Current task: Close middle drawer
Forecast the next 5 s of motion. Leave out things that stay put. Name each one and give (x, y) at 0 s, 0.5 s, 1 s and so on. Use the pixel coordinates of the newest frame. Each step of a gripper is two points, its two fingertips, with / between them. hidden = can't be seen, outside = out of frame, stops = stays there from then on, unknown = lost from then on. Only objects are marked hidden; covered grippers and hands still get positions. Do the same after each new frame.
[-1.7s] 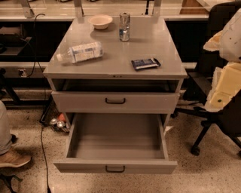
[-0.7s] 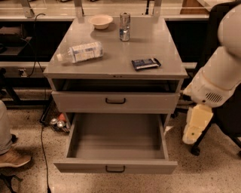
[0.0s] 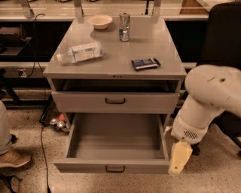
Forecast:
grey drawer with black handle: (116, 142) (116, 142) (116, 142) (116, 142) (116, 142) (116, 142) (116, 141) (116, 138) (116, 136) (116, 132) (116, 130)
robot gripper: (174, 173)/(166, 129) (169, 170)/(166, 130) (163, 173)/(163, 138) (155, 179)/(158, 148) (149, 182)/(154, 156) (142, 178)/(149, 158) (139, 175)/(147, 158) (138, 172)/(146, 158) (138, 168)/(145, 156) (138, 162)/(144, 153) (137, 161)/(143, 152)

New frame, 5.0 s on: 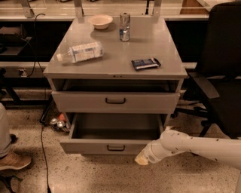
grey drawer with black handle: (116, 130) (116, 130) (116, 128) (116, 125) (116, 122) (117, 120) (117, 118) stops
robot gripper: (137, 161)/(143, 152) (134, 154)/(139, 145) (131, 149)/(137, 140) (130, 146)/(135, 137) (128, 141)/(133, 132) (128, 137)/(132, 129) (130, 133)/(135, 126) (133, 130)/(137, 123) stops

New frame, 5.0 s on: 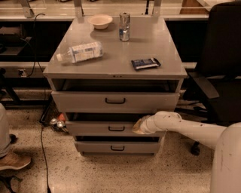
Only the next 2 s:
robot gripper: (133, 130)/(137, 123) (133, 130)/(138, 123) (134, 130)/(139, 123) (138, 131)/(142, 124) (147, 131)/(150, 125)

